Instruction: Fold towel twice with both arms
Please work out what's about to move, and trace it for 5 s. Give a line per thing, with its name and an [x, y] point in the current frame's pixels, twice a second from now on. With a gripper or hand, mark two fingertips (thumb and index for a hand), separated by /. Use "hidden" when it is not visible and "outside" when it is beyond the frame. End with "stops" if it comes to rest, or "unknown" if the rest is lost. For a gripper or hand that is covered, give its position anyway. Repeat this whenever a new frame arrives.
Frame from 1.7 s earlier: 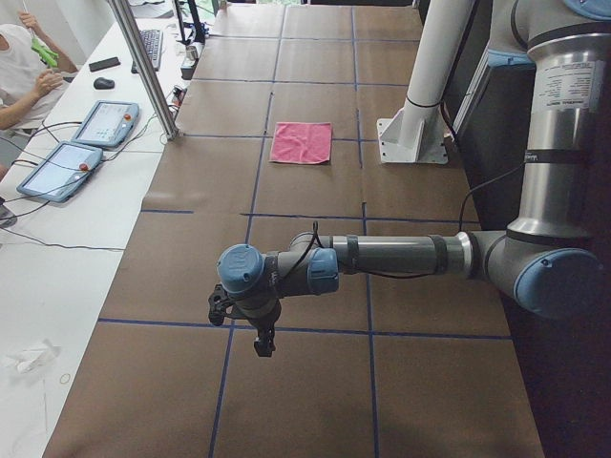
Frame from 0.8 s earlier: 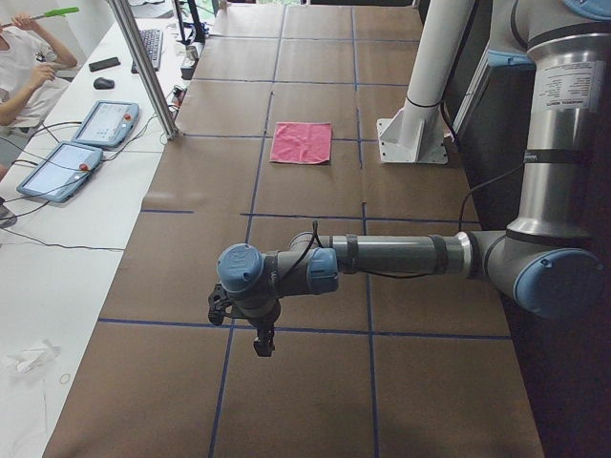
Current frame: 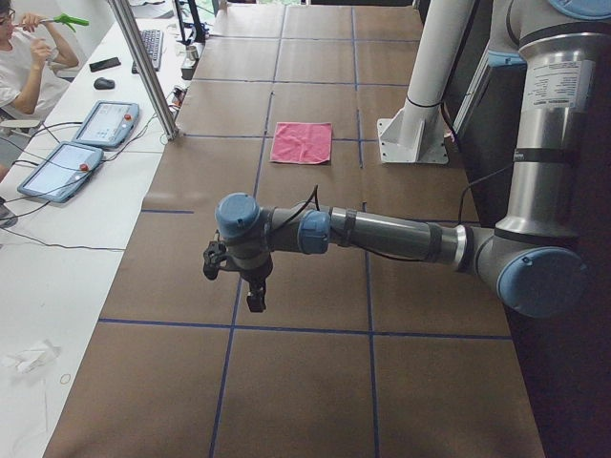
black smartphone: [104, 64] [95, 62] [67, 60] [59, 62] stops
hand on the right: [40, 40]/[47, 43] [76, 56]/[81, 62] [57, 59]/[72, 68] [49, 62]/[63, 69] [56, 65]/[66, 68] stops
robot's left gripper: [263, 311]/[267, 279] [277, 223]/[277, 198] [302, 172]/[298, 153] [325, 159]/[318, 143] [327, 164]/[321, 151] [325, 166]/[322, 158] [324, 161]/[324, 161] stops
robot's right gripper: [306, 5]/outside [299, 4]/outside [289, 14]/[293, 9] [286, 27]/[290, 22] [284, 35]/[289, 30] [284, 41]/[289, 36] [284, 49]/[289, 43] [293, 74]/[299, 67] [314, 106]/[321, 98] [327, 120]/[335, 111] [327, 129]/[335, 120]

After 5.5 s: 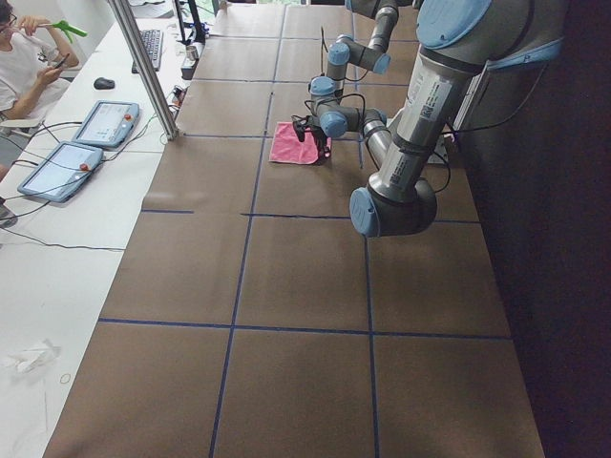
pink and grey towel: [300, 143] [297, 143] [293, 142] [290, 142] [287, 142] [284, 142] stops
robot's left gripper: [321, 158]/[321, 158] [321, 158]/[321, 158] [314, 157]/[314, 157] [304, 152]/[304, 151] [295, 155]/[294, 154] [287, 154]/[287, 154] [276, 156]/[276, 155] [267, 162]/[263, 152] [270, 158]/[262, 141] [287, 150]/[276, 134] [297, 155]/[288, 144]
robot's right gripper: [328, 130]/[333, 124] [331, 127]/[331, 126] [323, 121]/[323, 121] [310, 116]/[310, 116] [295, 117]/[295, 117] [285, 119]/[285, 119] [275, 116]/[275, 116] [258, 115]/[265, 112] [247, 104]/[260, 97] [246, 92]/[257, 83] [249, 78]/[259, 68]

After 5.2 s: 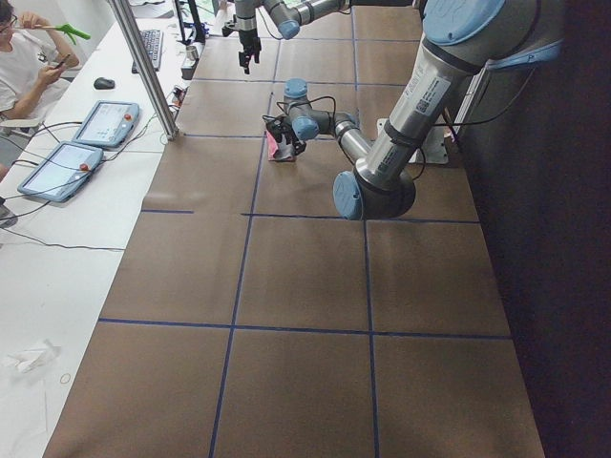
pink and grey towel: [281, 142] [281, 142] [280, 142] [279, 142] [278, 142] [278, 138] [277, 131] [276, 126] stops
hand on the right: [53, 65]/[65, 66] [52, 63]/[63, 65] [53, 65]/[64, 68] [56, 69]/[65, 73] [58, 73]/[67, 78] [53, 65]/[64, 70] stops
robot's left gripper: [297, 155]/[289, 145] [294, 161]/[286, 151] [292, 161]/[286, 153] [294, 160]/[288, 153] [290, 154]/[290, 154] [287, 135]/[287, 135] [281, 117]/[280, 117] [278, 112]/[278, 112] [279, 109]/[278, 107] [281, 110]/[273, 97] [274, 121]/[264, 105]
robot's right gripper: [250, 76]/[259, 66] [251, 75]/[260, 65] [251, 75]/[260, 65] [251, 75]/[260, 65] [252, 73]/[260, 64] [257, 68]/[265, 59] [273, 54]/[278, 45] [277, 49]/[282, 40] [277, 49]/[282, 39] [279, 49]/[283, 39] [284, 41]/[286, 31]

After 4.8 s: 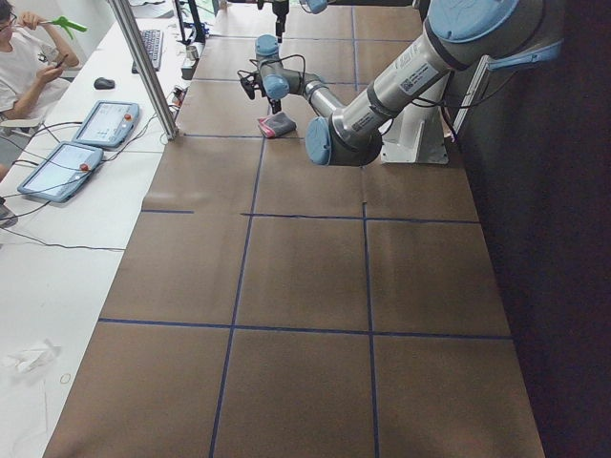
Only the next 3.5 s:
black smartphone: [60, 62] [56, 59] [53, 57] [53, 58] [56, 67] [63, 65] [76, 63] [87, 60]
hand on the right: [53, 66]/[63, 67] [50, 64]/[62, 64] [47, 63]/[61, 62] [44, 63]/[59, 61] [54, 70]/[65, 76] [52, 65]/[66, 73] [61, 63]/[73, 69] [71, 62]/[80, 67]
robot's left gripper: [275, 115]/[266, 99] [274, 139]/[267, 121] [269, 195]/[269, 173] [250, 282]/[256, 253] [253, 338]/[260, 303] [260, 344]/[267, 309] stops
robot's right gripper: [282, 45]/[285, 35] [287, 32]/[286, 21] [296, 14]/[294, 6] [305, 5]/outside [308, 6]/outside stops

